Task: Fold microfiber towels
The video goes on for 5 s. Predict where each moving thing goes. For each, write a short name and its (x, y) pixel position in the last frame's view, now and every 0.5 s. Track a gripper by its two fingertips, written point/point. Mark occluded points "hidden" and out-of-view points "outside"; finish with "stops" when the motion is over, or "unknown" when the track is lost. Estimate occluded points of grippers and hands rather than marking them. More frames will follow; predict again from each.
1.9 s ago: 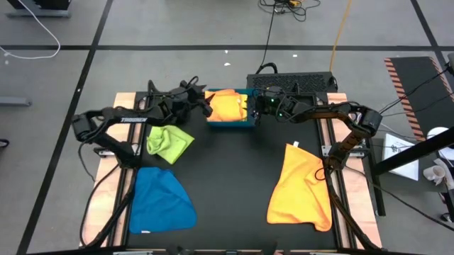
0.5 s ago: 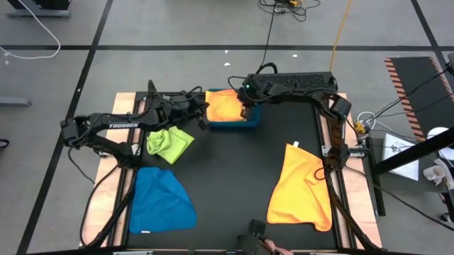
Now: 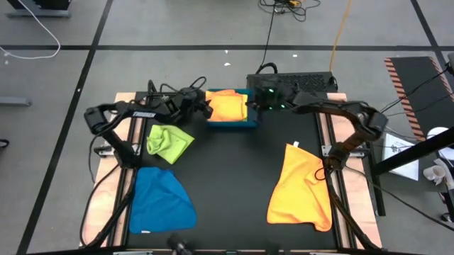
folded orange towel: (224, 106) (223, 106) (229, 106) (232, 114) (229, 135) (228, 150) (228, 151) (227, 149) (228, 140) (231, 127) (234, 113)
left gripper: (211, 100)/(209, 103) (212, 98)/(211, 101) (228, 96)/(226, 99) (236, 105)/(234, 107) (234, 127)/(232, 129) (232, 140)/(232, 143) (233, 138)/(232, 141) (232, 136)/(232, 138) (231, 129)/(230, 131) (228, 116)/(227, 118) (226, 103)/(225, 106)
right gripper: (245, 103)/(245, 106) (257, 108)/(257, 110) (257, 107)/(257, 110) (256, 115)/(256, 118) (251, 134)/(252, 137) (246, 145)/(249, 153) (245, 146)/(249, 159) (247, 147)/(249, 161) (249, 141)/(250, 153) (252, 127)/(253, 136) (255, 114)/(256, 118)

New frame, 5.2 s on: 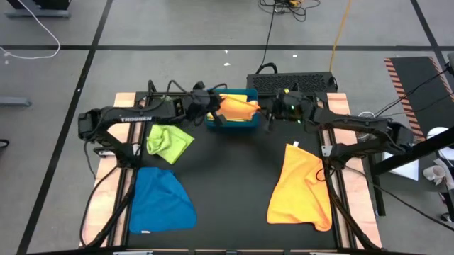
folded orange towel: (236, 108) (231, 107) (230, 110) (228, 109) (226, 107) (224, 105) (225, 106) (226, 115) (228, 128) stops
left gripper: (225, 98)/(223, 101) (221, 96)/(219, 98) (219, 99)/(217, 102) (218, 100)/(216, 103) (216, 100)/(213, 103) (217, 96)/(215, 100) (223, 94)/(221, 98) (227, 106)/(226, 109) (230, 119)/(229, 121) stops
right gripper: (257, 108)/(257, 111) (251, 106)/(251, 108) (248, 110)/(249, 112) (248, 109)/(249, 113) (249, 104)/(250, 110) (251, 101)/(251, 109) (253, 103)/(254, 113) (253, 113)/(253, 127) (248, 133)/(245, 147) (246, 130)/(243, 144) (247, 132)/(245, 140)

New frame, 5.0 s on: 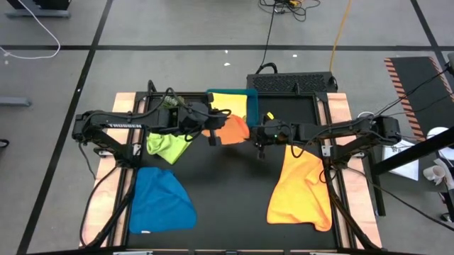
folded orange towel: (227, 129) (230, 116) (233, 106) (232, 108) stops
left gripper: (230, 117)/(229, 119) (225, 100)/(223, 103) (222, 94)/(220, 97) (222, 97)/(220, 99) (221, 99)/(219, 102) (220, 98)/(218, 102) (218, 97)/(216, 101) (219, 96)/(215, 106) (222, 94)/(215, 106) (216, 117)/(212, 125) (207, 144)/(206, 148)
right gripper: (247, 132)/(245, 140) (252, 119)/(252, 122) (255, 108)/(255, 110) (253, 108)/(253, 111) (250, 110)/(250, 113) (249, 109)/(249, 111) (248, 107)/(248, 110) (251, 104)/(251, 111) (256, 99)/(258, 110) (262, 122)/(263, 132) (266, 150)/(267, 159)

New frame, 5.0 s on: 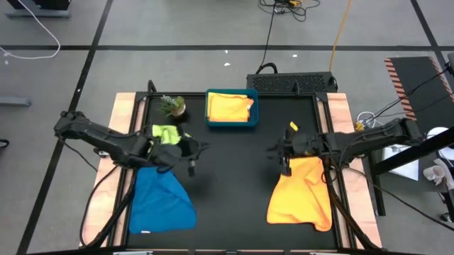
blue towel: (160, 202) (160, 202) (160, 202) (160, 202) (160, 202) (160, 202) (182, 200) (198, 184) stops
left gripper: (209, 143)/(209, 147) (188, 159)/(183, 165) (181, 171)/(173, 177) (174, 175)/(167, 178) (173, 175)/(168, 178) (172, 176)/(170, 178) (209, 173)/(207, 176) (222, 160)/(221, 167) (206, 173)/(200, 185) (184, 192)/(170, 203) (180, 202)/(166, 212)
right gripper: (267, 149)/(267, 158) (260, 161)/(262, 170) (259, 167)/(261, 175) (258, 166)/(260, 175) (258, 166)/(260, 175) (258, 166)/(260, 174) (256, 165)/(258, 173) (252, 164)/(254, 173) (246, 179)/(251, 188) (234, 196)/(241, 205) (229, 200)/(234, 209)

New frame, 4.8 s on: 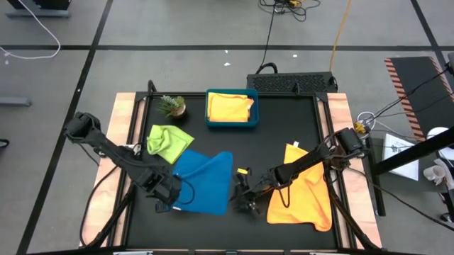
blue towel: (199, 183) (199, 183) (199, 183) (201, 183) (204, 186) (204, 186) (210, 184) (214, 187) (215, 191) stops
left gripper: (179, 199)/(166, 209) (180, 207)/(167, 217) (182, 211)/(174, 222) (184, 209)/(180, 222) (187, 210)/(183, 220) (187, 213)/(185, 217) (189, 211)/(187, 215) (191, 216)/(189, 219) (191, 222)/(188, 225) (194, 225)/(187, 233) (196, 228)/(186, 240)
right gripper: (229, 200)/(235, 209) (228, 199)/(233, 209) (226, 198)/(231, 208) (224, 199)/(228, 209) (227, 200)/(231, 208) (231, 201)/(233, 205) (233, 199)/(235, 202) (238, 201)/(240, 203) (241, 203)/(242, 206) (249, 207)/(252, 213) (250, 210)/(254, 220)

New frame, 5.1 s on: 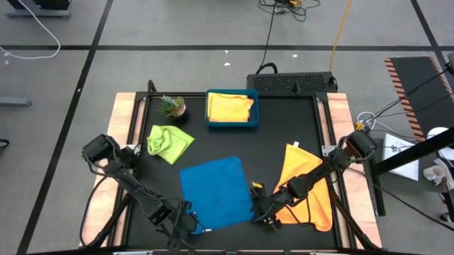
left gripper: (196, 228)/(186, 241) (198, 229)/(188, 242) (196, 231)/(194, 235) (196, 232)/(194, 235) (196, 232)/(194, 235) (196, 214)/(194, 217) (198, 197)/(196, 200) (200, 200)/(198, 203) (200, 217)/(198, 219) (200, 211)/(198, 214) (199, 196)/(197, 199)
right gripper: (250, 210)/(253, 222) (250, 210)/(253, 221) (250, 215)/(253, 219) (252, 215)/(253, 218) (253, 215)/(254, 218) (248, 195)/(249, 198) (247, 180)/(249, 183) (250, 184)/(251, 187) (254, 197)/(255, 200) (252, 192)/(253, 194) (250, 180)/(251, 183)

